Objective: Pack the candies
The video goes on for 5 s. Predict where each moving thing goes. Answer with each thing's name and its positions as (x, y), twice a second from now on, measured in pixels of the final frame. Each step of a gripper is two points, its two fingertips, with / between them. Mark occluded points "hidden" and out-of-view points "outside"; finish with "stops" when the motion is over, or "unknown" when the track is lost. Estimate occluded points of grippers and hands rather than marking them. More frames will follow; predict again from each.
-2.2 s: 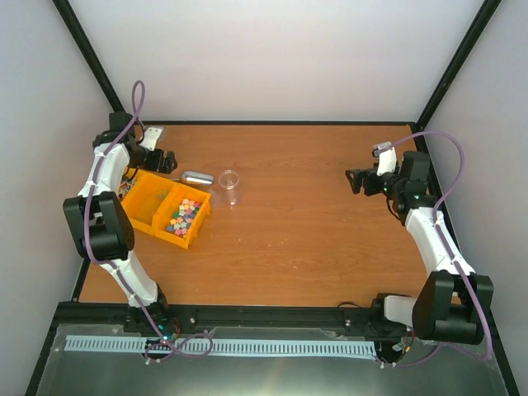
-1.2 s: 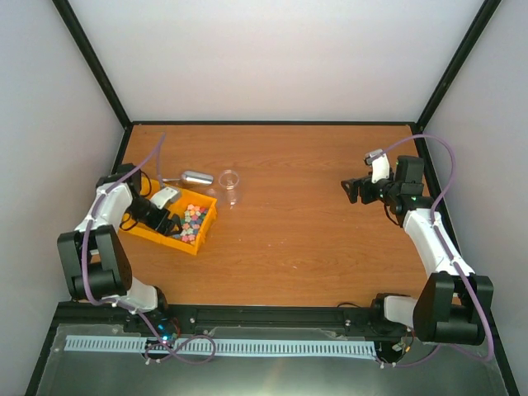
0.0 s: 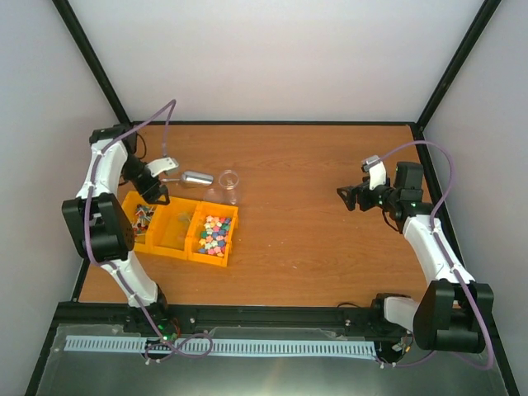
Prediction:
yellow three-compartment candy bin: (178, 229) (188, 232) (225, 244) (252, 249) (267, 248) (282, 244) (302, 224) (309, 218) stops
batch of lollipops: (141, 221) (149, 227) (184, 238) (213, 240) (229, 235) (247, 226) (276, 197) (285, 187) stops
robot's left gripper: (158, 189)/(167, 203) (157, 218)/(166, 229) (200, 226)/(206, 238) (251, 231)/(254, 241) (236, 193)/(241, 205) (190, 178)/(202, 187) (174, 174)/(188, 183) (165, 163)/(174, 178) (164, 178)/(173, 192) (170, 182)/(178, 194) (173, 199)/(175, 201)
robot's right gripper: (338, 190)/(363, 180) (337, 192)/(361, 181) (337, 190)/(361, 179) (324, 195)/(345, 179) (282, 217)/(296, 192) (284, 217)/(299, 195) (317, 202)/(338, 187) (316, 187)/(339, 172) (313, 186)/(336, 172) stops

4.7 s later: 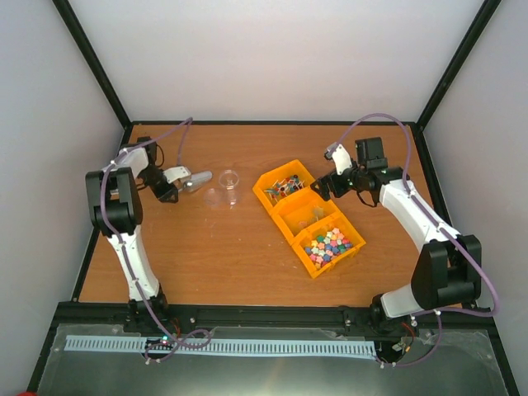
metal scoop: (195, 181) (194, 182) (183, 169) (231, 165) (277, 179) (288, 184) (296, 194) (302, 207) (302, 209) (296, 206) (294, 216)
robot's left gripper: (173, 196)/(177, 202) (172, 199)/(173, 200) (163, 191)/(165, 192) (196, 171)/(197, 172) (246, 200)/(246, 202) (260, 206)/(260, 207) (268, 218)/(268, 219) (274, 231)/(274, 232) (274, 227)/(274, 232) (244, 175)/(258, 196) (240, 190)/(249, 224)
robot's right gripper: (312, 187)/(334, 173) (312, 188)/(334, 173) (313, 179)/(337, 164) (316, 165)/(340, 143) (322, 170)/(342, 138) (329, 180)/(344, 145) (306, 198)/(309, 178) (300, 200)/(300, 196) (304, 199)/(304, 198) (300, 196)/(300, 195) (298, 208)/(298, 206)

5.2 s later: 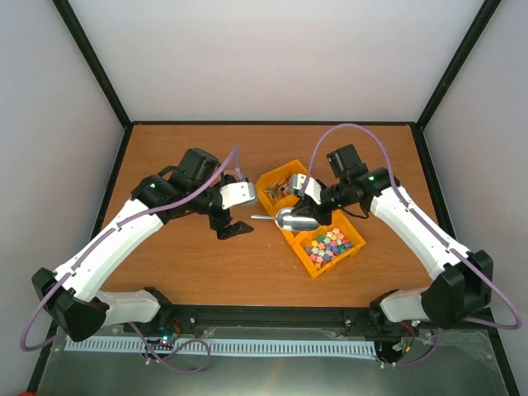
metal scoop: (293, 219) (289, 221) (288, 224) (287, 225) (287, 226) (283, 224) (270, 211) (264, 198) (259, 198) stops
robot's left gripper: (247, 197)/(253, 231) (270, 219)/(268, 236) (266, 219)/(265, 228) (267, 221)/(267, 229) (270, 222)/(269, 227) (264, 220)/(264, 222) (252, 212)/(253, 213) (251, 198)/(252, 200) (249, 194)/(250, 196) (250, 189)/(251, 191) (246, 193)/(247, 194)
robot's right gripper: (292, 214)/(292, 212) (287, 217)/(287, 215) (286, 219)/(286, 218) (285, 221)/(285, 220) (285, 221)/(285, 220) (293, 217)/(298, 197) (316, 192)/(331, 181) (316, 195)/(328, 188) (316, 198)/(321, 195) (312, 203)/(314, 201) (312, 203)/(314, 201)

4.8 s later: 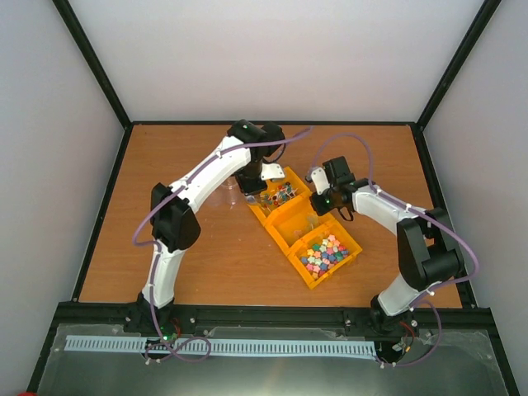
metal scoop: (256, 196) (260, 196) (263, 197) (268, 198) (278, 197) (281, 196) (276, 198) (274, 198) (269, 194) (265, 186) (261, 179)
batch of lollipops: (279, 196) (281, 195) (284, 194) (286, 194) (289, 193) (289, 193) (283, 195) (280, 195) (274, 191) (270, 184) (265, 176)
robot's left gripper: (247, 191)/(248, 193) (249, 193)/(250, 195) (259, 195)/(260, 197) (262, 197)/(263, 198) (272, 198)/(273, 200) (276, 200)/(277, 201) (266, 204)/(267, 205) (265, 203)/(266, 204) (258, 201)/(258, 202) (254, 198)/(255, 199) (248, 189)/(249, 191)

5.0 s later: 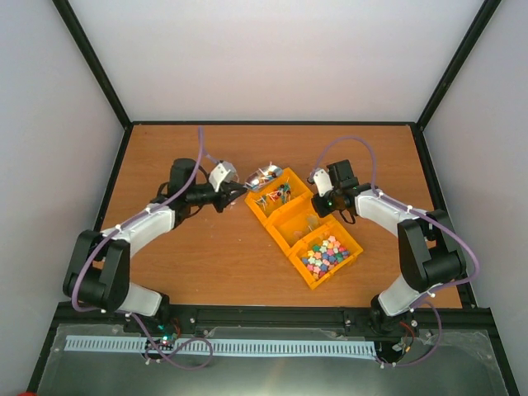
metal scoop: (261, 178) (223, 171) (211, 175) (207, 177) stops
batch of lollipops: (265, 176) (227, 168) (215, 174) (211, 177) (212, 177) (215, 179) (221, 183) (223, 186) (223, 187) (226, 189) (229, 192)
robot's left gripper: (244, 187)/(245, 189) (205, 177)/(206, 179) (194, 190)/(195, 191) (191, 186)/(192, 187) (191, 185)/(192, 186) (195, 187)/(196, 188) (194, 186)/(195, 187) (194, 185)/(195, 186) stops

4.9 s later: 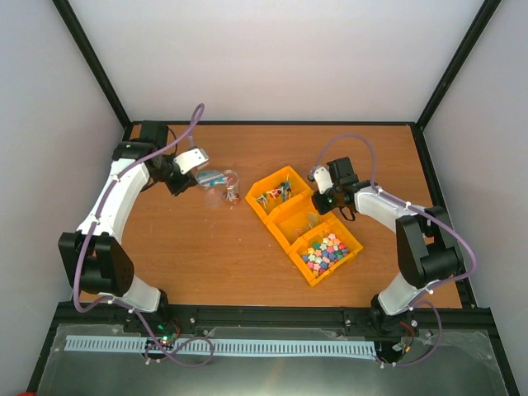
metal scoop: (207, 178) (207, 175) (209, 173) (214, 172) (238, 177) (254, 193) (264, 192) (274, 192) (280, 192) (279, 191) (280, 186)
robot's left gripper: (195, 182)/(196, 183) (193, 178)/(194, 180) (197, 179)/(197, 181) (199, 171)/(200, 172) (227, 178)/(227, 180) (246, 189)/(246, 191) (252, 193)/(253, 194) (267, 192)/(268, 193) (276, 194)/(277, 195) (269, 196)/(270, 197) (266, 192)/(266, 193)

